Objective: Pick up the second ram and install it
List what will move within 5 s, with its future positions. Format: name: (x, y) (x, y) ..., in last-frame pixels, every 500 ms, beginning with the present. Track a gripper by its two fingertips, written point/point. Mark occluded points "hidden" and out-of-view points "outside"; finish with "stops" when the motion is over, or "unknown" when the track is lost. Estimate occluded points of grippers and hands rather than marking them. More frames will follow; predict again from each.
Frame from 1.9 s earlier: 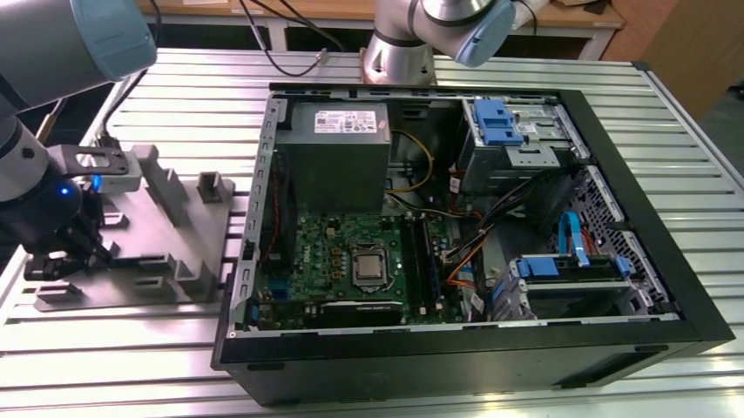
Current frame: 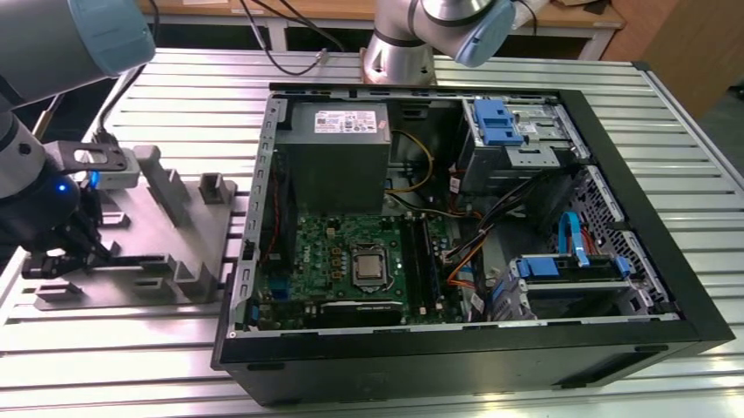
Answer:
black RAM stick: (108, 262) (108, 262) (108, 262) (108, 262) (107, 262) (106, 261) (105, 260) (103, 257) (100, 253) (96, 249) (93, 245)
gripper: (100, 259)/(99, 260) (99, 259)/(99, 260) (99, 259)/(99, 260) (99, 259)/(99, 260) (99, 259)/(99, 260) (99, 258)/(98, 259) (97, 256)/(96, 257) (94, 254)/(94, 255) (90, 250)/(90, 251) (86, 246)/(85, 247) (81, 241)/(80, 242)

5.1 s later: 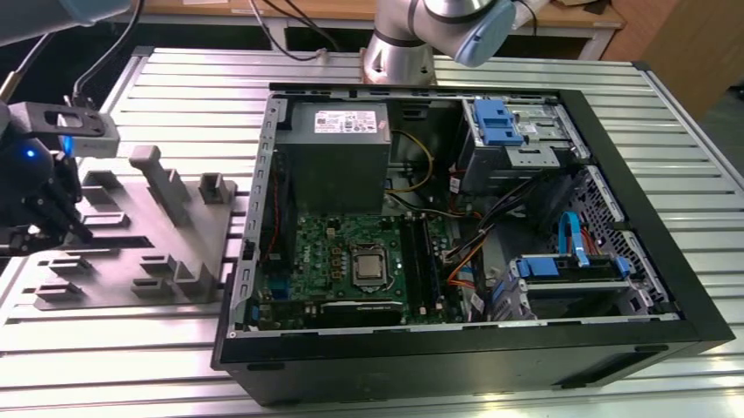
black RAM stick: (92, 244) (88, 239) (85, 235) (82, 231) (78, 227) (73, 221) (69, 214) (65, 207) (61, 200) (57, 193) (52, 185)
gripper: (80, 240)/(79, 241) (75, 235)/(74, 236) (70, 230)/(70, 232) (68, 228)/(68, 229) (64, 223)/(64, 224) (59, 217)/(58, 218) (52, 209)/(52, 210) (45, 201)/(45, 202) (39, 194)/(38, 195) (36, 188)/(35, 189) (31, 181)/(31, 182)

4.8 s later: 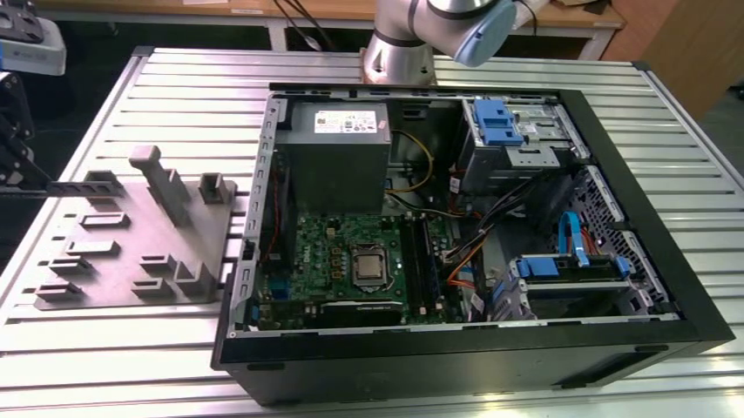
black RAM stick: (55, 189) (47, 179) (39, 170) (32, 160) (25, 151) (20, 147) (19, 145) (22, 145) (31, 145) (56, 146) (71, 146)
gripper: (34, 184)/(33, 186) (27, 175)/(26, 177) (19, 165)/(19, 167) (10, 154)/(10, 156) (1, 143)/(0, 144) outside outside outside (8, 137)/(8, 139) (33, 138)/(32, 139) (59, 138)/(58, 139)

